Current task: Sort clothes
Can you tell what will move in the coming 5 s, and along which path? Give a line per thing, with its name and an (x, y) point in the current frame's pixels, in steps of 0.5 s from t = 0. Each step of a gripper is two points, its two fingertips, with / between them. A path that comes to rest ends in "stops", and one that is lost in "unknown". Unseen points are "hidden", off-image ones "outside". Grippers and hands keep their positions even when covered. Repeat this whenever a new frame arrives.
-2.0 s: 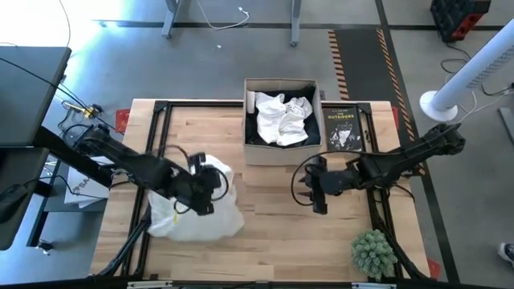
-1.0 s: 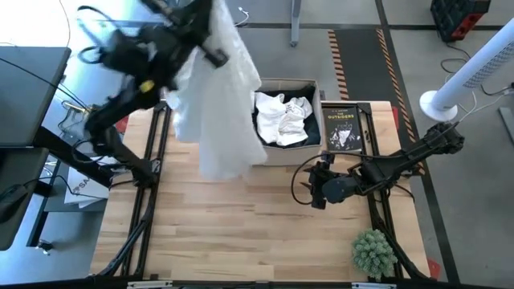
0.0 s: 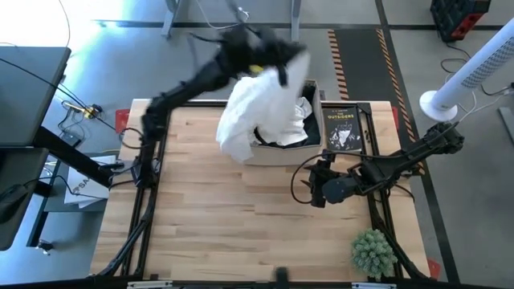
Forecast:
white garment: (262, 108) (273, 120) (273, 117) (273, 117) (275, 117) (275, 116) (275, 114) (276, 114) (285, 114) stops
robot's left gripper: (307, 46)/(307, 46) (302, 107)/(303, 112) (223, 86)/(227, 91) (227, 114)/(227, 114) (272, 94)/(272, 94) (293, 107)/(293, 107) (256, 102)/(256, 102) (232, 106)/(232, 106) (212, 125)/(212, 125) (212, 136)/(213, 136) (212, 136)/(212, 136)
robot's right gripper: (302, 180)/(304, 169) (302, 183)/(304, 172) (302, 181)/(304, 170) (302, 181)/(305, 170) (302, 181)/(305, 169) (302, 174)/(305, 163) (286, 146)/(290, 135) (252, 129)/(253, 121) (274, 128)/(279, 122) (281, 115)/(287, 109) (262, 115)/(266, 108)

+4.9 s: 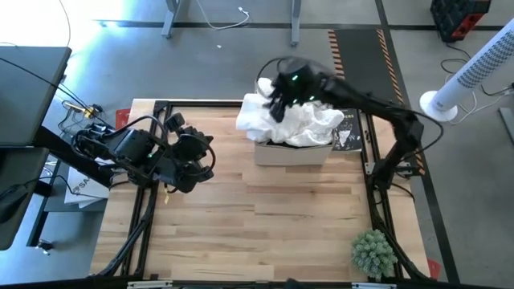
white garment: (289, 116) (286, 115) (284, 114) (275, 114) (265, 113) (262, 111) stops
grey fabric bin: (292, 122) (289, 122) (285, 123) (275, 123) (267, 123) stops
robot's left gripper: (212, 136)/(212, 137) (212, 136)/(212, 136) (212, 136)/(212, 136) (212, 136)/(212, 136) (212, 138)/(212, 138) (212, 142)/(212, 142) (212, 139)/(212, 139) (203, 134)/(203, 134) (206, 106)/(206, 106) (248, 107)/(248, 107) (253, 117)/(253, 117)
robot's right gripper: (265, 105)/(269, 97) (278, 121)/(284, 116) (254, 104)/(261, 100) (238, 109)/(243, 105) (237, 98)/(242, 91) (294, 111)/(300, 102) (327, 121)/(334, 113) (299, 118)/(305, 111) (287, 132)/(291, 124) (281, 131)/(285, 123) (256, 99)/(261, 91)

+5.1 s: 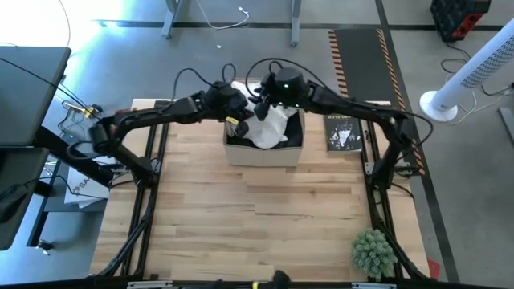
robot's left gripper: (254, 115)/(254, 115) (231, 102)/(231, 103) (189, 111)/(189, 111) (194, 136)/(194, 137) (203, 151)/(203, 151) (202, 156)/(202, 156) (204, 160)/(204, 160) stops
robot's right gripper: (250, 98)/(255, 90) (255, 118)/(260, 112) (280, 106)/(284, 97) (321, 152)/(321, 142) (319, 167)/(317, 159) (319, 167)/(318, 158) (318, 171)/(317, 162) (317, 173)/(317, 164) (317, 173)/(317, 164) (317, 173)/(317, 164) (319, 168)/(319, 159)

